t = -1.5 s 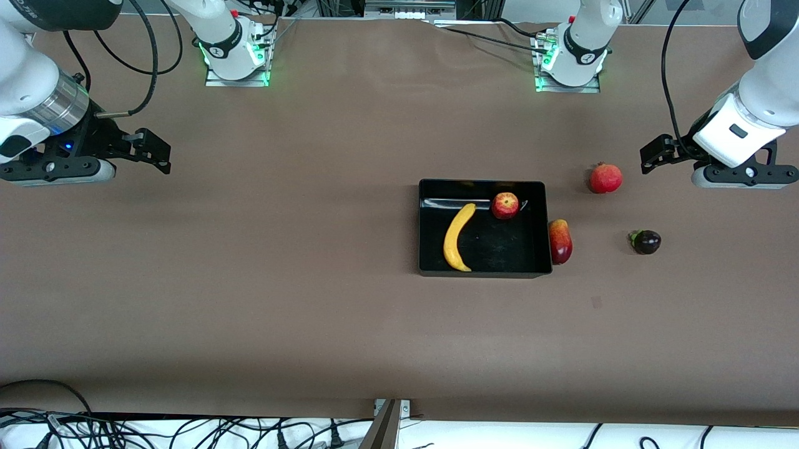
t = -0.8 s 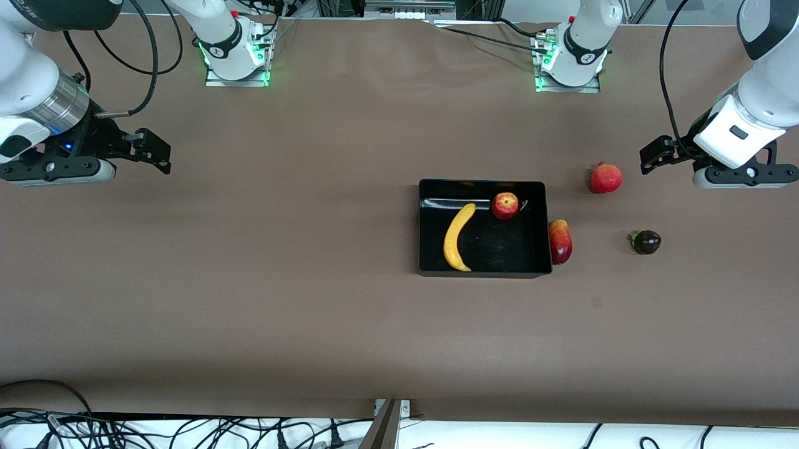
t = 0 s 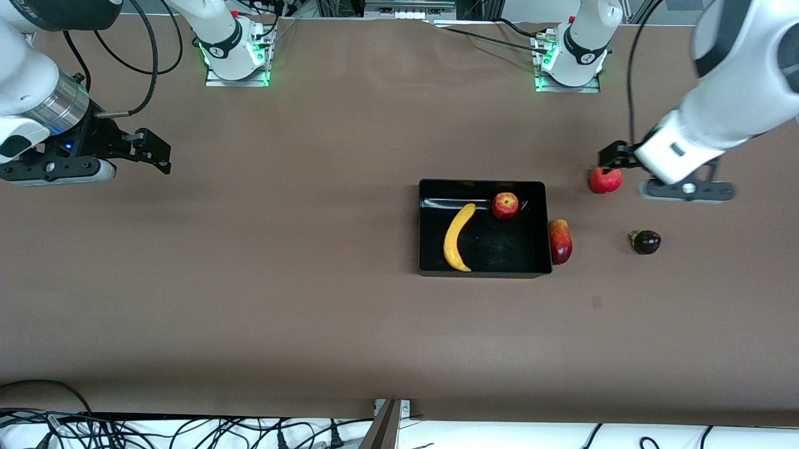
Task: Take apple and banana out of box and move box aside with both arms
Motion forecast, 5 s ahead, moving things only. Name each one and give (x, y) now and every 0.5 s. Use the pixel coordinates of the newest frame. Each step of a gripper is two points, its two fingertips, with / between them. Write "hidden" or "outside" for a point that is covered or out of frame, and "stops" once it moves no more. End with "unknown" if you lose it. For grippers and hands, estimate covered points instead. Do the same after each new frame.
red-yellow apple: (504, 205) (504, 205) (504, 205) (505, 206) (508, 210) hidden hidden (576, 205) (576, 205) hidden (576, 205)
robot's left gripper: (603, 170)/(651, 173) (509, 199)/(549, 201) (492, 203)/(526, 206) (487, 202)/(519, 204) (490, 205)/(513, 207) (520, 218)/(545, 218) (578, 214)/(603, 217) (566, 203)/(588, 207) (569, 211)/(602, 217) (539, 221)/(577, 228) (476, 202)/(512, 207)

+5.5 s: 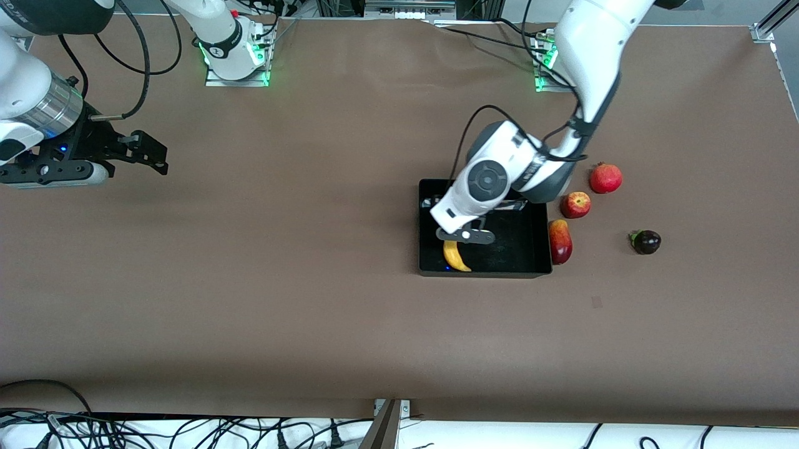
yellow banana: (457, 237) (457, 237) (459, 237) (479, 239) (535, 246) (588, 254) (605, 255) stops
black rectangular box: (484, 228) (484, 228) (484, 228) (484, 228) (484, 228) (484, 228) (484, 228) (484, 228) (484, 228) (484, 228) (462, 230)
robot's left gripper: (441, 207)/(474, 210) (440, 219)/(471, 224) (448, 222)/(464, 224) (454, 219)/(466, 221) (507, 224)/(520, 225) (590, 243)/(603, 246) (592, 239)/(610, 245) (617, 246)/(654, 259) (622, 205)/(668, 211) (662, 183)/(711, 181) (656, 166)/(705, 164)
robot's right gripper: (115, 173)/(163, 170) (115, 173)/(163, 170) (115, 173)/(163, 170) (115, 173)/(163, 171) (115, 173)/(164, 170) (133, 172)/(181, 167) (200, 180)/(243, 170) (289, 192)/(329, 187) (379, 195)/(415, 195) (404, 205)/(436, 206) (410, 213)/(424, 213)

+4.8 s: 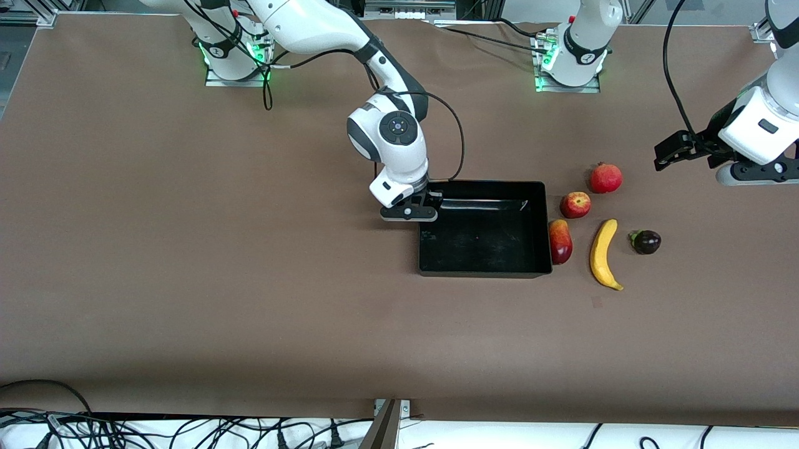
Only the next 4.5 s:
black rectangular box: (484, 228) (413, 233) (342, 238) (264, 235) (239, 234) (226, 235) stops
robot's right gripper: (407, 211)/(428, 211) (408, 218)/(410, 218) (323, 244)/(325, 243) (196, 230)/(197, 230) (167, 222)/(168, 222) (168, 227)/(173, 227) (151, 238)/(182, 234) (127, 203)/(171, 199) (78, 159)/(128, 152) (95, 157)/(143, 149)

